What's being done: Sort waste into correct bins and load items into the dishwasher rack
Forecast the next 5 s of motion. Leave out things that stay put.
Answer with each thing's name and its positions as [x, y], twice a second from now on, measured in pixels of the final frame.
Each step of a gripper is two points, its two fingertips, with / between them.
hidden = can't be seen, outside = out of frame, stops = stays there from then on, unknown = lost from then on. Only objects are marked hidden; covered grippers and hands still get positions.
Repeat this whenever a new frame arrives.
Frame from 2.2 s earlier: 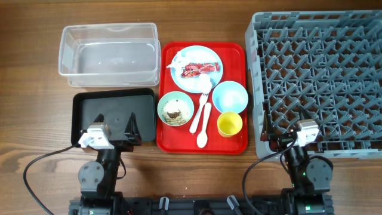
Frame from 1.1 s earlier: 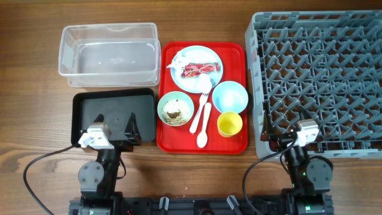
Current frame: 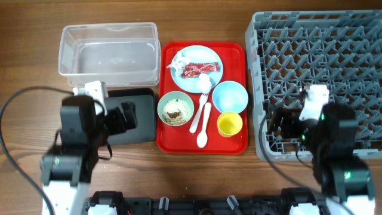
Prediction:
white paper wad: [205, 82] hidden hidden hidden hidden hidden [118, 59] [118, 60] [118, 60] [115, 56] [115, 56]
crumpled white napkin: [178, 62] [178, 62] [178, 62] [178, 62] [178, 62] [178, 62] [179, 60] [183, 50] [168, 38] hidden [137, 57]
left gripper: [103, 105]/[130, 103] [135, 96]/[159, 97] [168, 87]/[188, 90] [195, 80]/[210, 84] [186, 73]/[194, 75] [144, 44]/[152, 47] [173, 49]/[179, 62] [176, 49]/[182, 56] [162, 46]/[169, 48] [156, 48]/[163, 57] [181, 62]/[190, 73]
right gripper: [270, 107]/[297, 109] [271, 106]/[288, 114] [272, 104]/[279, 119] [273, 103]/[272, 122] stops

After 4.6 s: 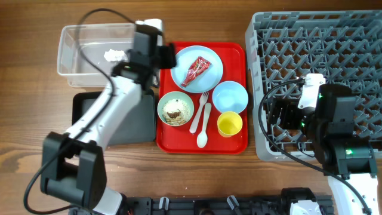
red wrapper: [196, 71] [196, 71] [196, 70] hidden [172, 31] [136, 55] [124, 58] stops
yellow cup: [230, 124] [230, 124] [230, 124] [230, 124] [230, 124] [230, 124] [230, 124] [230, 124] [224, 109] [218, 91] [214, 76]
left gripper: [165, 51]/[172, 63] [185, 64]/[195, 76] [191, 68]/[199, 76] [192, 72]/[197, 75] [172, 51]/[178, 53] [130, 51]/[143, 52] [162, 62]/[168, 75] [207, 109]/[216, 115] [211, 106]/[217, 111] [205, 88]/[207, 95] [202, 74]/[199, 82]
right gripper: [273, 103]/[272, 122] [273, 103]/[272, 122] [273, 103]/[272, 122] [273, 103]/[272, 122] [273, 103]/[272, 122] [273, 103]/[272, 122] [273, 103]/[272, 122] [272, 104]/[271, 123] [258, 101]/[261, 111] [241, 97]/[249, 95] [224, 93]/[237, 81]

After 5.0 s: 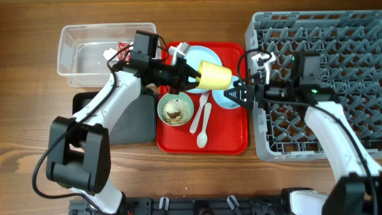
yellow cup: [214, 76] [216, 77] [218, 78] [218, 78] [217, 78] [241, 77] [290, 78] [371, 104] [369, 109] [367, 115] [365, 119]
left gripper: [202, 74]/[199, 82] [204, 75]/[201, 84] [206, 76]/[203, 86] [205, 74]/[202, 89] [202, 71]/[200, 91] [172, 67]/[173, 83] [150, 64]/[152, 79] [148, 64]/[150, 79] [148, 66]/[150, 82] [148, 68]/[151, 84] [149, 69]/[151, 85]
right gripper: [224, 93]/[237, 81] [222, 91]/[235, 77] [220, 88]/[232, 74] [219, 86]/[231, 72] [218, 84]/[229, 73] [242, 82]/[250, 72] [291, 79]/[297, 70] [367, 100]/[374, 93] [337, 88]/[342, 80] [306, 76]/[311, 67] [268, 70]/[272, 61]

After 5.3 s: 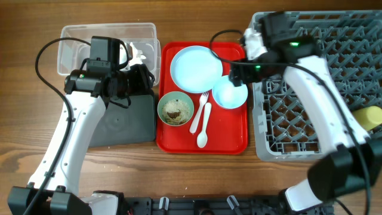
light blue bowl: [230, 92] [225, 96] [221, 99] [216, 100] [249, 57] [328, 9] hidden hidden hidden hidden [350, 66]
right gripper: [233, 81]/[236, 73] [231, 88]/[239, 83] [229, 94]/[241, 93] [229, 95]/[236, 94] [261, 58]/[267, 55] [336, 24]/[341, 21] [353, 35]/[359, 33] [352, 51]/[360, 51] [308, 55]/[314, 52] [260, 58]/[265, 52] [218, 62]/[222, 53]

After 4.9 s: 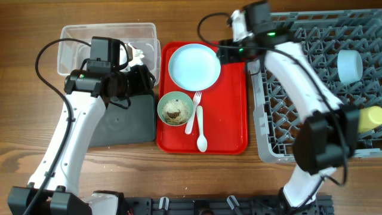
light blue plate: [195, 67] [195, 67] [207, 59] [260, 32] [320, 23] [322, 42] [321, 44] [323, 43] stops
left gripper: [149, 70]/[152, 86] [150, 70]/[152, 87] [150, 70]/[152, 87] [150, 70]/[152, 87] [150, 70]/[152, 87] [150, 70]/[152, 87] [150, 71]/[152, 87] [164, 78]/[168, 93] [186, 95]/[194, 105] [188, 107]/[199, 111] [189, 108]/[197, 111]
right gripper: [218, 61]/[222, 51] [213, 70]/[218, 66] [224, 61]/[228, 57] [272, 38]/[276, 34] [321, 34]/[325, 31] [316, 47]/[322, 45] [304, 52]/[313, 46] [276, 63]/[278, 48] [268, 72]/[268, 55] stops

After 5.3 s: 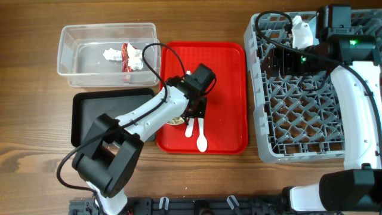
green bowl: [175, 108] [154, 99] [130, 108] [126, 103] [147, 94] [168, 86] [194, 83] [211, 82] [210, 81] hidden hidden
rice and food scraps: [175, 112] [154, 103] [122, 115] [121, 125] [121, 124] stops
left gripper: [189, 109]/[196, 111] [167, 97]/[174, 100] [130, 99]/[135, 100] [116, 94]/[119, 97] [144, 88]/[147, 92] [172, 82]/[174, 86] [199, 87]/[203, 92] [199, 92]/[203, 100] [157, 92]/[161, 107] stops
right gripper: [266, 73]/[266, 56] [266, 73]/[266, 56] [266, 73]/[266, 56] [266, 73]/[266, 56] [266, 73]/[266, 56] [266, 73]/[266, 56] [266, 73]/[266, 56] [255, 73]/[255, 57] [228, 70]/[226, 60] [255, 59]/[255, 52] [281, 48]/[285, 43]

